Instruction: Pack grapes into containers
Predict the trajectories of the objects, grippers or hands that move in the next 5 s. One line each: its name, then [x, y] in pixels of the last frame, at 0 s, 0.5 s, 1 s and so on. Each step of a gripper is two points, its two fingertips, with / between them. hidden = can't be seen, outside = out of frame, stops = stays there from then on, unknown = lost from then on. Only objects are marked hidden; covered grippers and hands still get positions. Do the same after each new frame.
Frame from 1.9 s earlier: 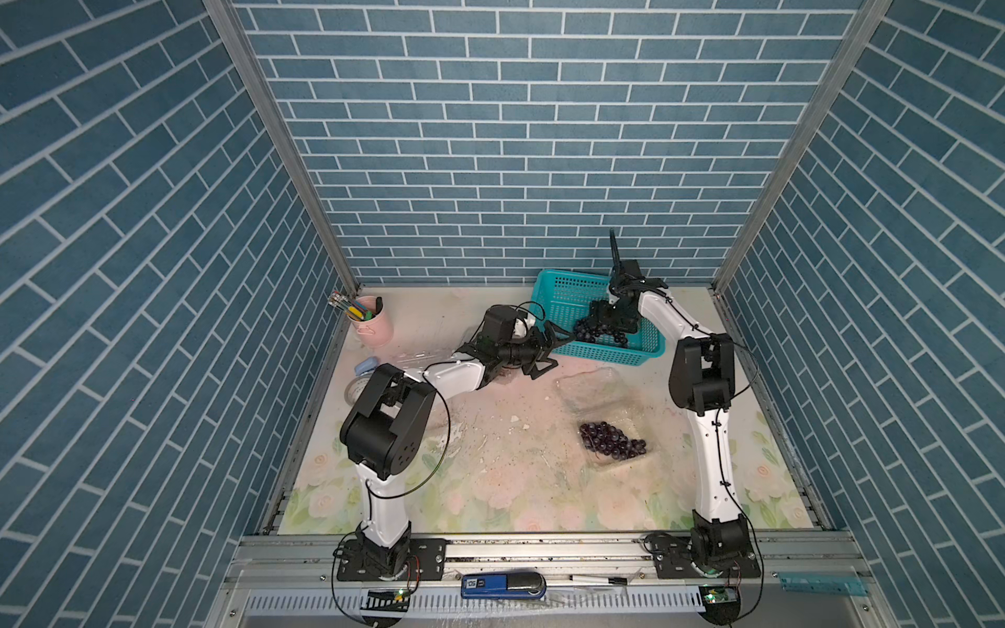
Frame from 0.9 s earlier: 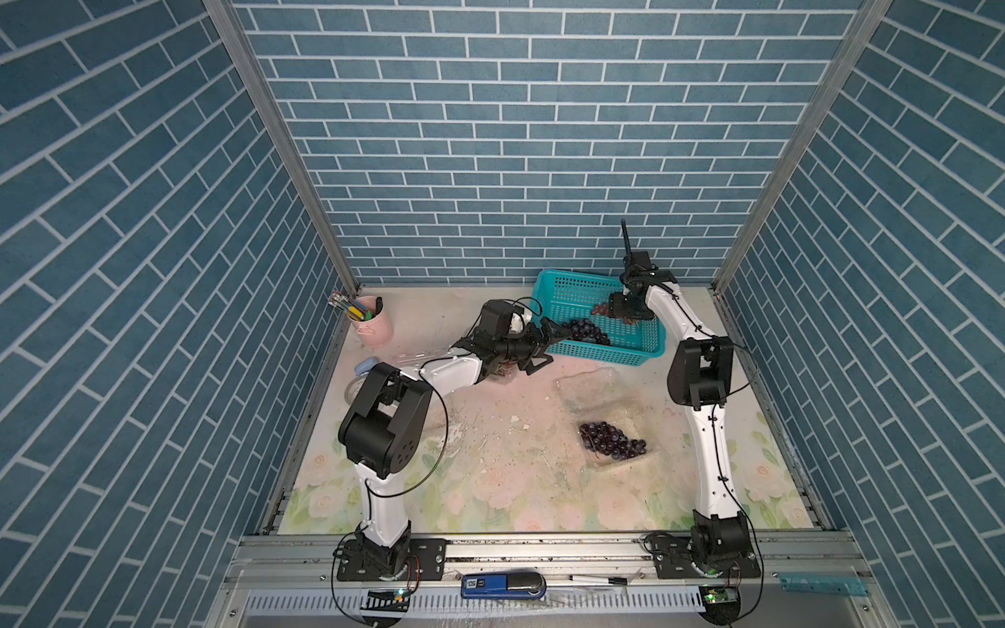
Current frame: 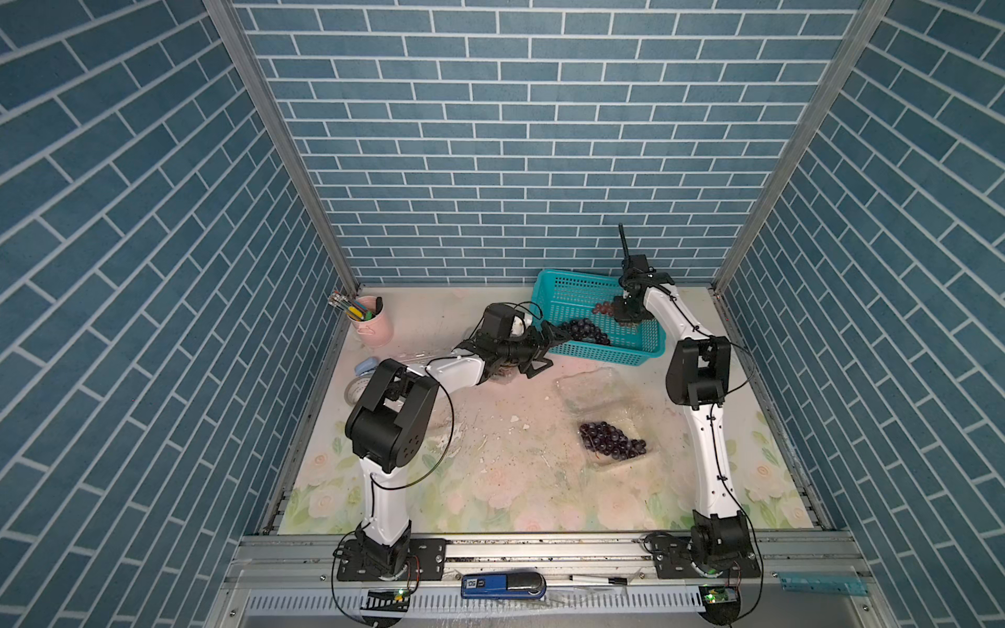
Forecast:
red grape bunch: [619, 312] [620, 305] [629, 305] [634, 333] [630, 404] [626, 423] stops
robot's left gripper: [552, 361]/[570, 337] [553, 360]/[570, 336] [553, 362]/[571, 338] [558, 369]/[576, 346] [556, 384]/[576, 362] [557, 388]/[578, 367] [558, 389]/[579, 368] [548, 407]/[570, 386] [548, 415]/[570, 394] [555, 409]/[576, 387] [564, 402]/[584, 382]
robot's right gripper: [626, 317]/[628, 317] [626, 302]/[628, 302] [636, 291]/[637, 291] [647, 332]/[649, 332] [642, 422]/[644, 422] [628, 429]/[629, 430] [631, 427]/[642, 428] [624, 410]/[644, 413] [611, 422]/[629, 426] [626, 405]/[650, 410] [636, 431]/[668, 443]

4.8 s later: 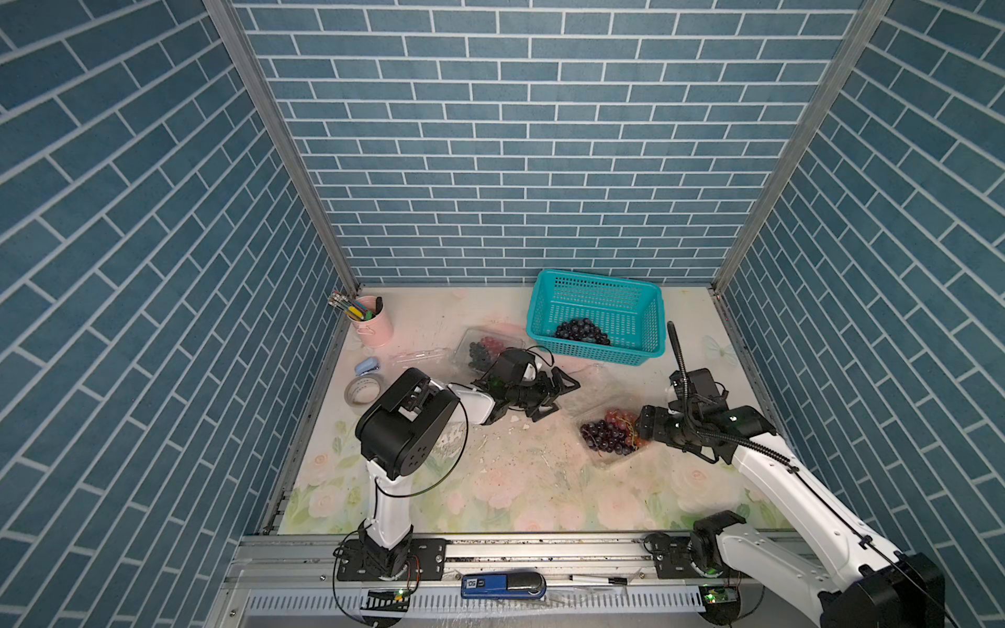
red grape bunch: [627, 425] [624, 427] [622, 430] [622, 433] [623, 434] [623, 435] [624, 435] [616, 427] [601, 415] [594, 408] [594, 408]
dark grape bunch: [608, 438] [602, 437] [597, 438] [598, 444] [599, 444] [600, 444] [601, 445] [596, 441] [587, 432] stops
clear clamshell container: [603, 414] [602, 414] [602, 414] [605, 418] [606, 425] [607, 433] [609, 440] [603, 436] [593, 427] stops
robot's left gripper: [559, 407]/[579, 386] [570, 396]/[587, 375] [565, 390]/[581, 370] [562, 393]/[579, 374] [570, 388]/[590, 372] [595, 404]/[619, 392] [605, 428]/[628, 414] [592, 421]/[614, 405] [577, 413]/[600, 397] [582, 413]/[606, 397] [586, 413]/[610, 397]
robot's right gripper: [637, 425]/[669, 434] [628, 426]/[659, 437] [611, 403]/[642, 414] [610, 397]/[642, 407] [637, 404]/[667, 424] [659, 408]/[673, 442] [655, 418]/[664, 453] [623, 420]/[636, 452] [601, 383]/[615, 411] [625, 376]/[636, 399] [619, 388]/[625, 400]

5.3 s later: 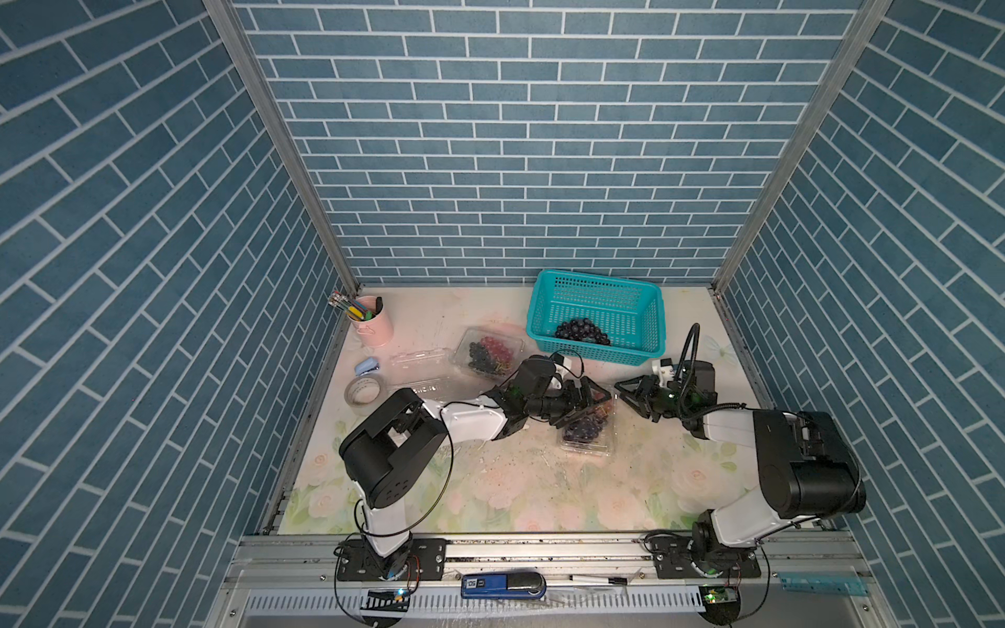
red grape bunch: [594, 408] [594, 408] [594, 408] [593, 408] [591, 408] [589, 403] [589, 391] [573, 387] [560, 384] stops
dark grape bunch: [583, 427] [583, 427] [583, 427] [583, 427] [582, 427] [580, 423] [578, 411] [557, 403] [537, 394] stops
clear clamshell container: [587, 422] [587, 422] [587, 422] [587, 422] [587, 422] [585, 417] [584, 405] [563, 397] [547, 388] stops
robot's left gripper: [586, 413]/[610, 397] [586, 413]/[610, 397] [587, 412]/[611, 396] [583, 409]/[607, 393] [556, 411]/[583, 395] [564, 406]/[589, 387] [561, 380]/[586, 361] [510, 389]/[536, 368] [501, 424]/[522, 400] [516, 430]/[529, 414] [518, 426]/[526, 416]
robot's right gripper: [616, 385]/[620, 394] [615, 386]/[617, 390] [612, 389]/[612, 390] [612, 388]/[613, 390] [617, 382]/[626, 396] [603, 424]/[617, 440] [589, 407]/[602, 424] [570, 404]/[585, 420] [544, 407]/[562, 419] [583, 377]/[610, 389] [573, 372]/[599, 382]

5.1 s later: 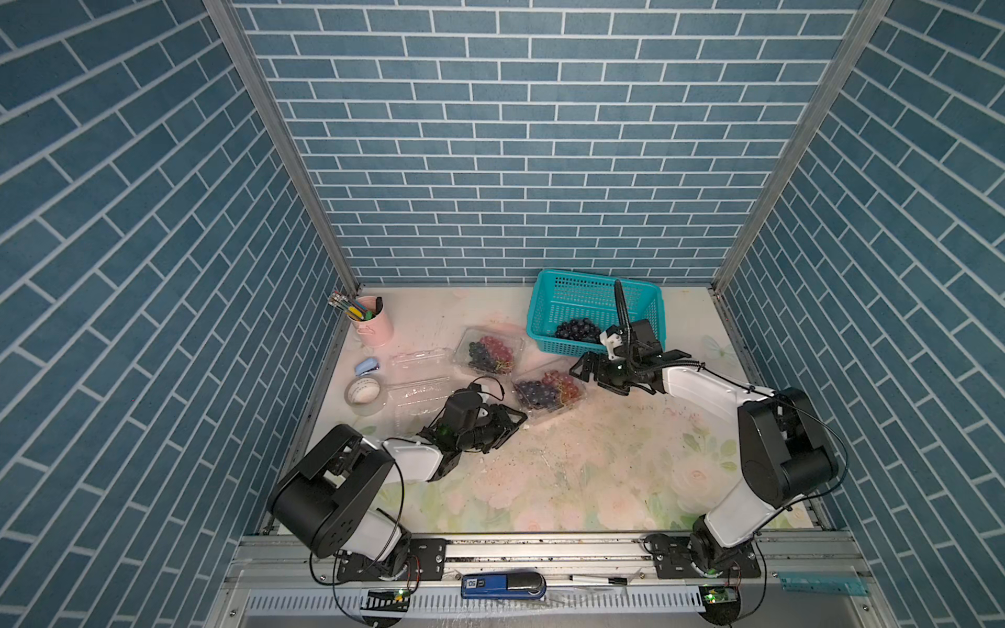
robot's right gripper: [572, 371]/[598, 382] [569, 370]/[595, 381] [565, 381]/[590, 393] [555, 385]/[577, 396] [550, 387]/[572, 397] [556, 382]/[580, 392] [554, 377]/[578, 386] [554, 379]/[577, 388] [551, 379]/[573, 387] stops

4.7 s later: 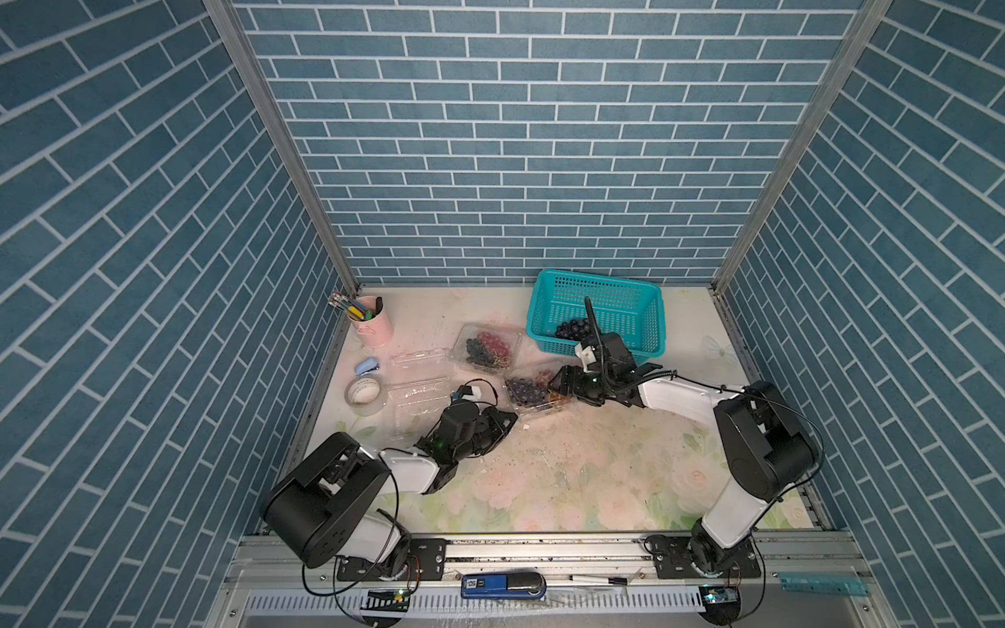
red grape bunch: [553, 388] [553, 388] [532, 389] stops
dark grape bunch: [528, 392] [528, 391] [507, 391] stops
clear clamshell container: [539, 389] [539, 389] [518, 389] stops
empty clear clamshell container: [421, 392] [421, 392] [421, 392] [421, 392] [421, 392] [421, 392] [421, 391] [423, 392] [426, 391] [428, 386] [446, 380]
robot's left gripper: [514, 419]/[516, 417] [504, 426]/[515, 414] [463, 398]/[486, 374] [436, 408]/[467, 387] [440, 415]/[463, 402] [447, 405]/[463, 400] [450, 398]/[457, 396] [452, 409]/[466, 406] [453, 406]/[455, 406] [449, 379]/[451, 379] [475, 371]/[477, 371]
robot's right gripper: [548, 386]/[570, 394] [550, 386]/[573, 394] [532, 391]/[553, 399] [540, 390]/[566, 397] [561, 395]/[591, 403] [569, 396]/[598, 405] [575, 392]/[604, 402] [577, 390]/[605, 400] [579, 389]/[606, 400] [582, 387]/[610, 398] [600, 374]/[628, 387]

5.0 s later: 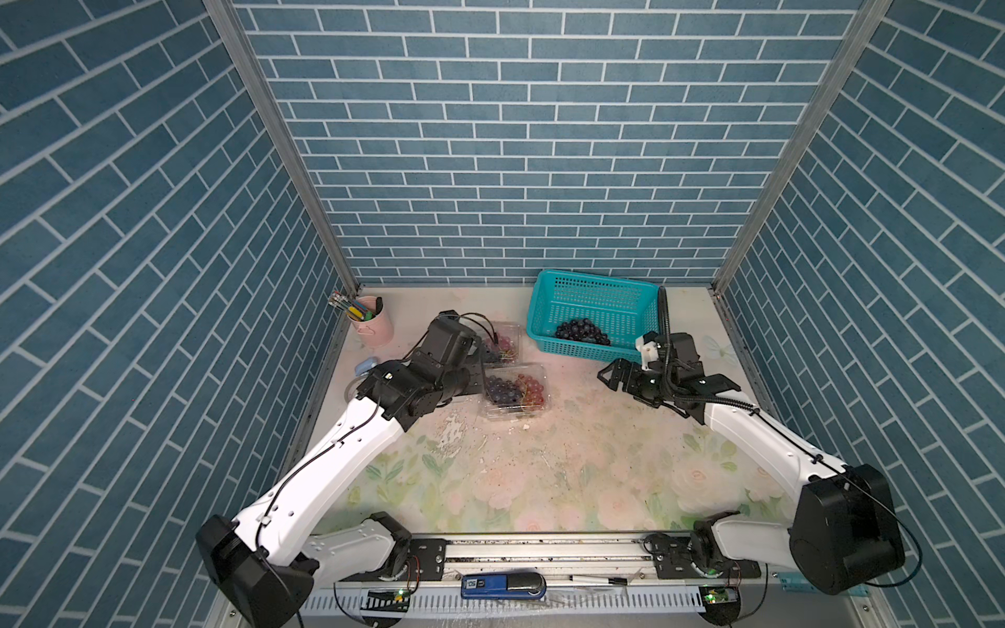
empty clear clamshell container: [446, 380] [541, 392] [600, 406] [601, 417] [601, 420] stops
robot's left gripper: [475, 371]/[477, 371] [590, 370]/[592, 371] [628, 402]/[632, 403] [627, 416]/[648, 417] [582, 357]/[625, 360] [509, 326]/[546, 318] [523, 341]/[554, 328] [527, 347]/[556, 332] stops
robot's right gripper: [600, 374]/[628, 387] [649, 364]/[676, 384] [664, 380]/[689, 404] [660, 395]/[684, 419] [647, 380]/[676, 400] [616, 313]/[648, 320] [581, 339]/[608, 333] [574, 337]/[598, 331] [597, 326]/[616, 331] [598, 319]/[622, 326] [595, 313]/[617, 315]

